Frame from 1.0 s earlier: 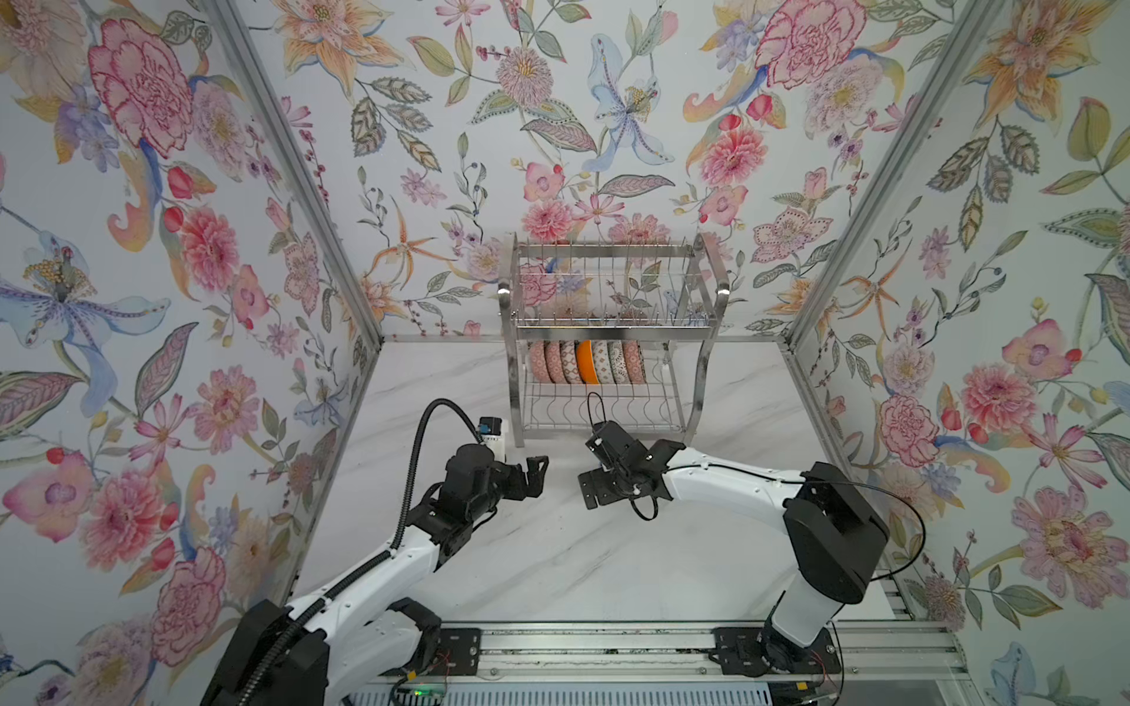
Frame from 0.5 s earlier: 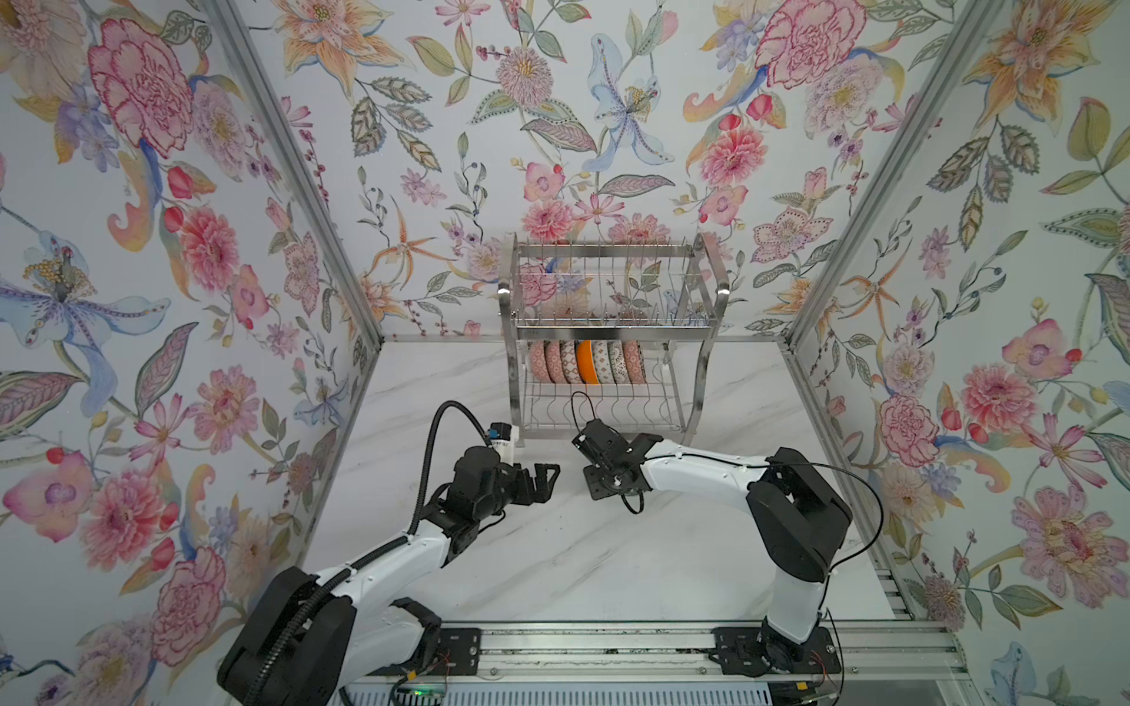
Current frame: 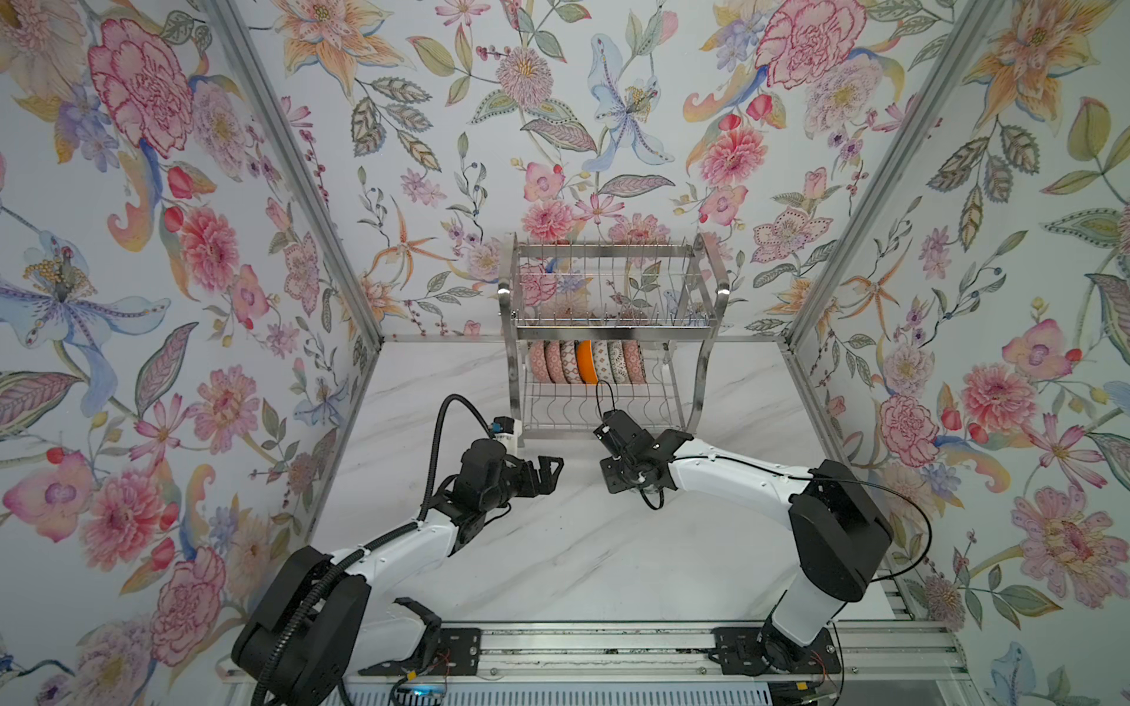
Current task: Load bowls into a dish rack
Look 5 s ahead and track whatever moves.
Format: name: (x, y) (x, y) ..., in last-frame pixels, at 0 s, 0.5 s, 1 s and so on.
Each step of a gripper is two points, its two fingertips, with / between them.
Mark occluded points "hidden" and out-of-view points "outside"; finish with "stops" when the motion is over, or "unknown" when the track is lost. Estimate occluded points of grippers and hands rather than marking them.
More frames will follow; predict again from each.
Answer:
white bowl with green leaf pattern: hidden (710, 468) (763, 427) (727, 373) (687, 357) (667, 357) (661, 360) (656, 362) stops
robot's left gripper: (527, 464)/(562, 462) (559, 445)/(596, 448) (588, 428)/(626, 430) (593, 407)/(634, 413) (594, 403)/(635, 411) (592, 402)/(633, 412) stops
robot's right gripper: (617, 472)/(620, 471) (684, 456)/(687, 456) (748, 406)/(750, 407) (725, 346)/(726, 347) (683, 336)/(683, 337) (669, 337)/(670, 338) (660, 343)/(661, 344) (659, 344)/(659, 345) stops

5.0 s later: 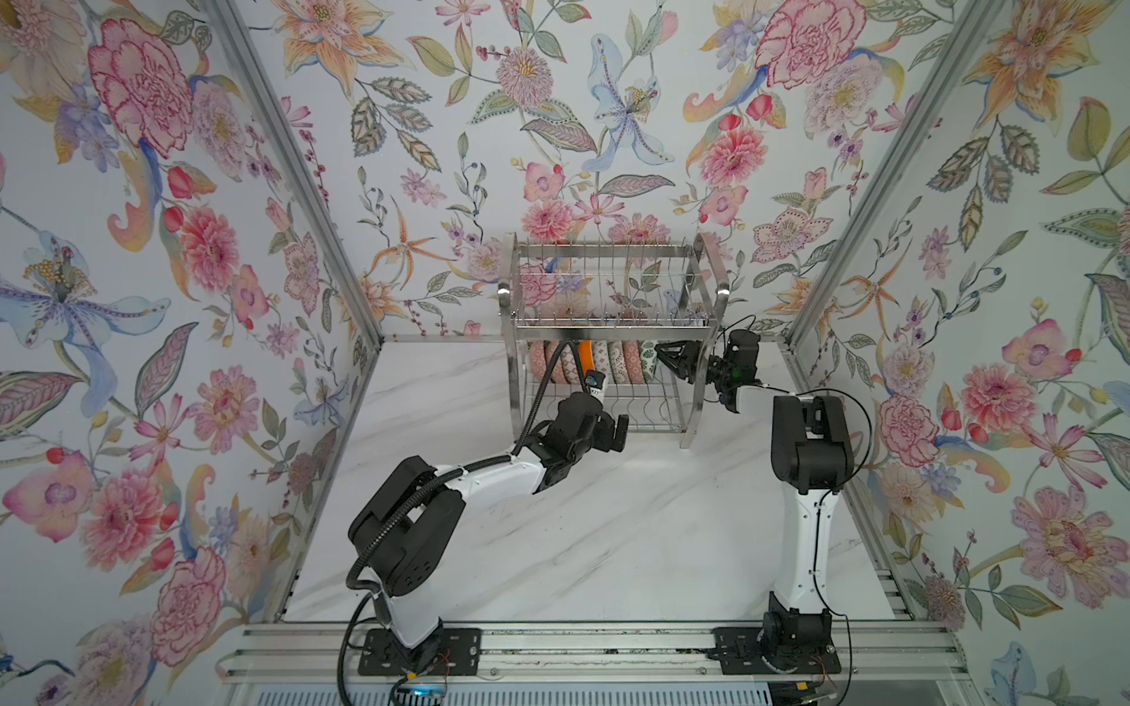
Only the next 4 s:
robot's left gripper: (586, 407)/(627, 418) (583, 407)/(625, 417) (556, 410)/(599, 423) (459, 409)/(509, 410) (374, 423)/(424, 408) (382, 435)/(428, 423) (392, 437)/(438, 426) (397, 438)/(444, 429) (399, 435)/(447, 428)
robot's right gripper: (656, 347)/(658, 354) (661, 345)/(664, 354) (693, 346)/(699, 359) (732, 362)/(752, 386) (760, 404)/(794, 430) (769, 434)/(811, 457) (742, 437)/(789, 448) (736, 434)/(784, 441) (723, 438)/(770, 441)

